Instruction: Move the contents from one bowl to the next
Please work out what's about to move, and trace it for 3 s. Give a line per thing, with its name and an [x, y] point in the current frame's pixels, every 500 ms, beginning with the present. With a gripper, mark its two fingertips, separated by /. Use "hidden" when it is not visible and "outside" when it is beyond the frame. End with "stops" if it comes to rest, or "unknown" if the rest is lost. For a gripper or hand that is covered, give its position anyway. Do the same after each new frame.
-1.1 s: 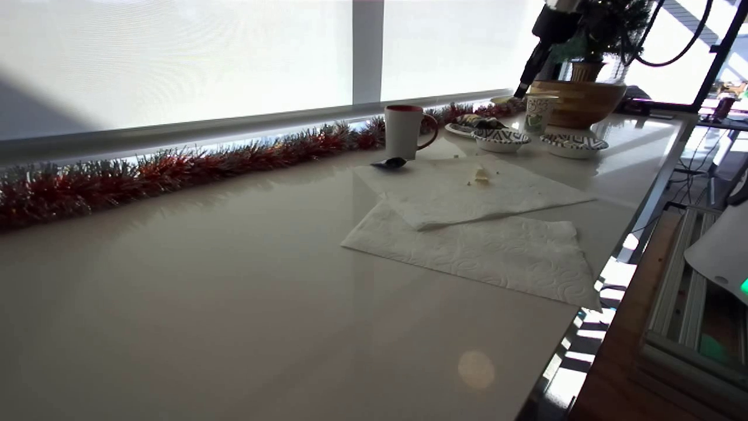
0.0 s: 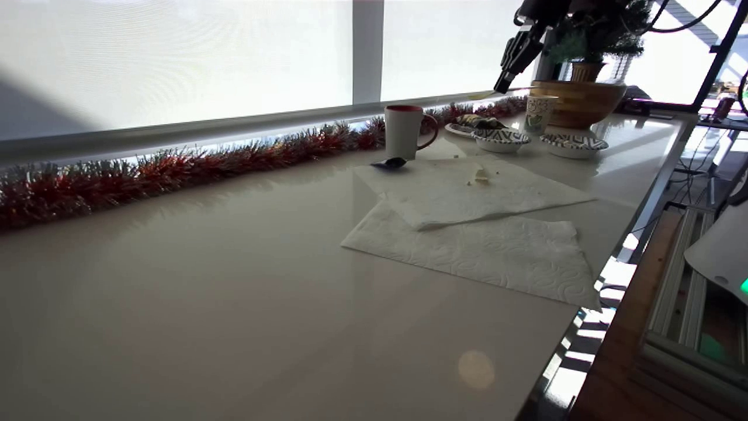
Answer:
cream plastic utensil: [489, 94] [478, 113] [457, 131] [454, 146] [453, 161] [452, 168] [452, 168]
gripper: [498, 91]/[500, 92] [486, 108]/[489, 109] [464, 126]/[467, 127] [451, 144]/[453, 146] [449, 149]/[458, 155] [482, 130]/[499, 141] [558, 90]/[567, 96]

